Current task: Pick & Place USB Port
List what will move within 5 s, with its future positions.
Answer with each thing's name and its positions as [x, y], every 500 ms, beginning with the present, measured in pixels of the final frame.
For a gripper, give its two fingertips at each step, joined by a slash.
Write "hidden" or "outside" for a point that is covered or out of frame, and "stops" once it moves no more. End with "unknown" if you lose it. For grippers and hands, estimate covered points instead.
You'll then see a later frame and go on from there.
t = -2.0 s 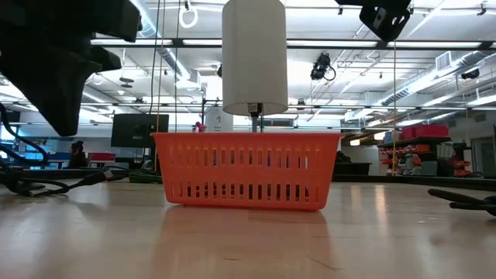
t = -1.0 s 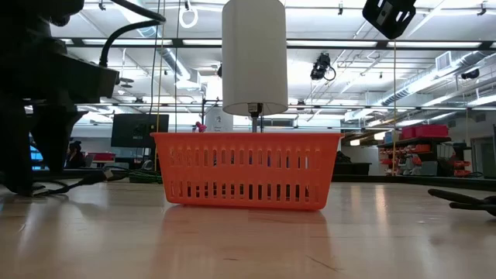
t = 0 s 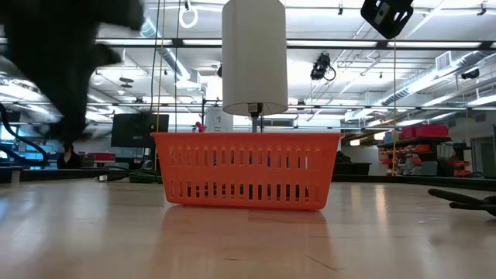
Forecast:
black cable with large plugs: [68, 129] [152, 118] [236, 107] [256, 124] [258, 157] [260, 177] stops
robot's left gripper: [79, 128]/[79, 128] [224, 3]/[224, 3] [259, 87]/[259, 87] [263, 103]/[263, 103] [262, 113]/[266, 108] [210, 77]/[208, 67] outside outside outside outside outside

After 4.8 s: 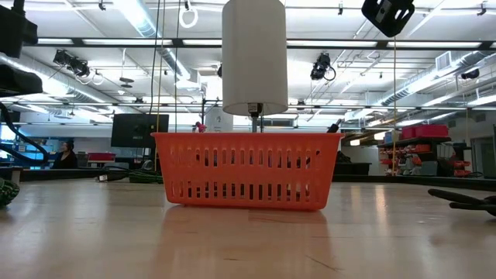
thin black cable bundle: hidden hidden hidden hidden hidden hidden [224, 53] [241, 94] [252, 167] [254, 172] [254, 172]
green braided cable bundle: [2, 191] [3, 191] [3, 191] [9, 191] [17, 190] stops
robot's left gripper: outside outside outside outside outside [131, 45]/[129, 45] [277, 26]/[277, 25] [278, 108]/[278, 107] [263, 123]/[265, 120] [188, 73]/[182, 69] [74, 99]/[50, 98]

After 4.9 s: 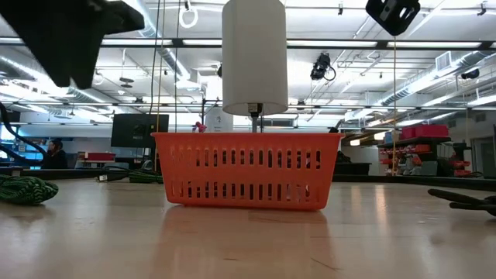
green braided cable bundle: [17, 190] [17, 190] [30, 173] [52, 146] [70, 124] hidden hidden hidden hidden hidden [257, 16]
robot's left gripper: [81, 90]/[62, 88] [39, 147]/outside [20, 192]/outside outside [114, 102]/[113, 102] outside outside outside outside outside outside

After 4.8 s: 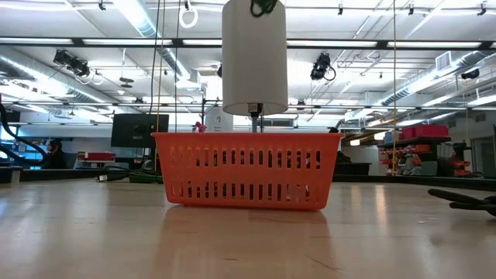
green braided cable bundle: [263, 1] [248, 39] [232, 79] [221, 108] [223, 113] [224, 118] [230, 128] [235, 152] [236, 164] stops
robot's right gripper: outside [269, 5]/[269, 5] [235, 61]/[235, 61] [225, 80]/[225, 80] [227, 85]/[227, 85] [229, 94]/[232, 98] [233, 104]/[240, 111] [253, 138]/[261, 142] [316, 101]/[316, 111] outside outside

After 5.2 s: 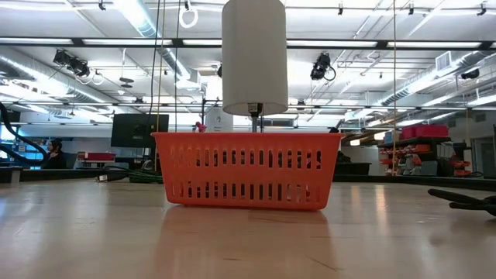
red cable bundle: hidden hidden hidden hidden hidden [487, 138] [418, 94] [319, 75] [281, 97] [274, 120] [266, 142]
robot's right gripper: outside outside outside outside outside outside [438, 74]/[437, 74] [297, 85]/[297, 85] [265, 100]/[265, 100] [258, 121]/[258, 121] [251, 138]/[251, 138]

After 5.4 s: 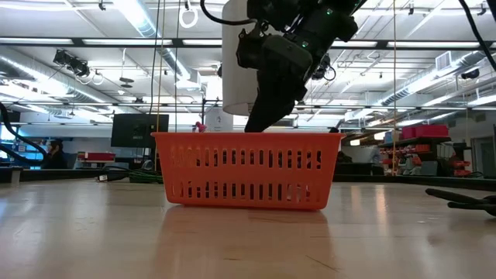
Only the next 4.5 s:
thick black cable bundle: [480, 203] [480, 203] [480, 203] [480, 203] [479, 203] [476, 201] [445, 114] [343, 42] [278, 63] [262, 115]
robot's right gripper: [246, 133]/[248, 136] [301, 58]/[298, 70] [473, 65]/[450, 82] outside/[478, 161] outside outside outside [353, 24]/[351, 28] [274, 79]/[274, 81] [275, 123]/[275, 126]

